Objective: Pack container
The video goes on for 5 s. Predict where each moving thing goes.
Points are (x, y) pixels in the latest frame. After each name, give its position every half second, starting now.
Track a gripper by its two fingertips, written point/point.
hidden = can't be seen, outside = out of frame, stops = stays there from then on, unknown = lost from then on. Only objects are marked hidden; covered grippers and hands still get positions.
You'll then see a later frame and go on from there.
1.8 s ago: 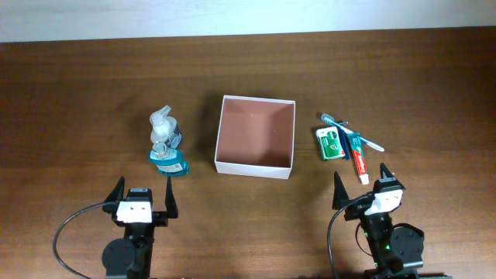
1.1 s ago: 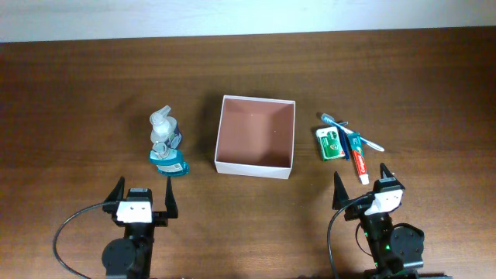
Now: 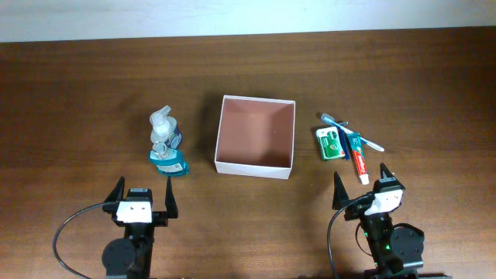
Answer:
robot's left gripper: (125, 177)/(168, 177) (125, 177)/(168, 177) (125, 177)/(168, 177) (126, 177)/(169, 178) (159, 173)/(198, 189) (166, 172)/(206, 200) (135, 173)/(187, 201) (132, 169)/(174, 166) (140, 153)/(179, 148) (143, 151)/(175, 146) (142, 147)/(172, 143)

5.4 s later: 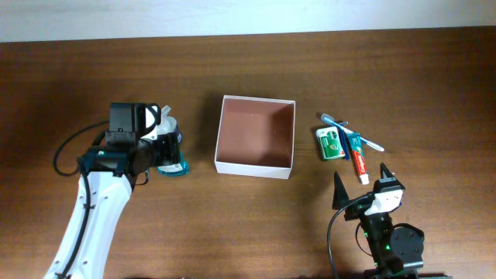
teal mouthwash bottle: (167, 160) (169, 161) (171, 162) (186, 157) (221, 143) (238, 136) (238, 139) hidden (239, 111) (238, 117) (233, 115)
robot's left gripper: (148, 149)/(177, 146) (155, 147)/(170, 145) (155, 147)/(166, 146) (160, 142)/(172, 142) (202, 119)/(214, 122) (232, 104)/(244, 107) (232, 109)/(244, 112) (242, 83)/(253, 88) (248, 87)/(256, 95) (244, 95)/(250, 104) (236, 92)/(241, 101)

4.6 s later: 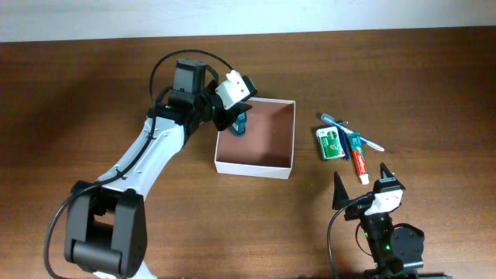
teal mouthwash bottle: (237, 119) (231, 115) (230, 115) (230, 115) (229, 114) (229, 113) stops
robot's left gripper: (245, 96)/(250, 105) (236, 92)/(241, 102) (238, 92)/(243, 103) (230, 83)/(246, 110) (232, 62)/(240, 71) (275, 102)/(275, 102) (264, 117)/(264, 117) (257, 116)/(257, 116) (249, 116)/(249, 116) (245, 116)/(245, 116) (237, 116)/(237, 116)

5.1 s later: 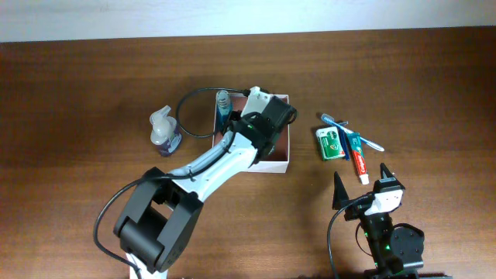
robot's left gripper: (234, 116)/(234, 116) (231, 116)/(231, 116) (237, 118)/(237, 118) (264, 117)/(264, 117) (222, 95)/(222, 95) (124, 115)/(156, 110) (149, 112)/(180, 120) (144, 114)/(172, 120) (155, 119)/(167, 122) (157, 120)/(166, 122) (158, 102)/(168, 104)

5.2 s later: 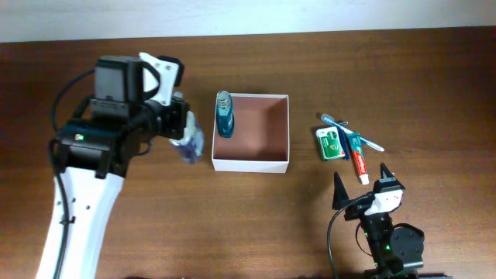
clear soap pump bottle: (186, 133) (217, 136) (222, 139) stops
robot's left gripper: (181, 105)/(188, 106) (210, 107)/(218, 109) (220, 111)/(228, 112) (221, 111)/(229, 113) (224, 117)/(231, 119) (220, 120)/(227, 121) (215, 121)/(232, 124) (209, 115)/(227, 119) (160, 126)/(163, 125) (193, 150)/(193, 150) (212, 152)/(212, 152)

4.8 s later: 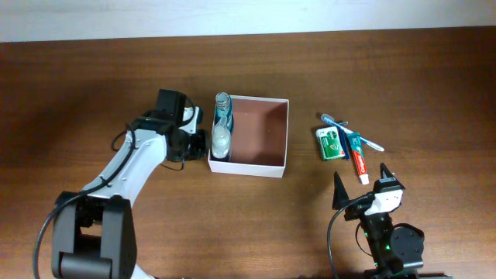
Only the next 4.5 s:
robot's left gripper: (206, 151)/(206, 151) (215, 152)/(215, 152) (182, 146)/(192, 144) (162, 144)/(195, 137) stops
robot's right gripper: (337, 173)/(377, 166) (337, 173)/(377, 166) (337, 173)/(377, 166) (337, 173)/(377, 166) (337, 173)/(377, 166) (337, 173)/(377, 166) (328, 175)/(363, 165) (338, 141)/(377, 141) (322, 132)/(357, 128) (309, 141)/(337, 134)

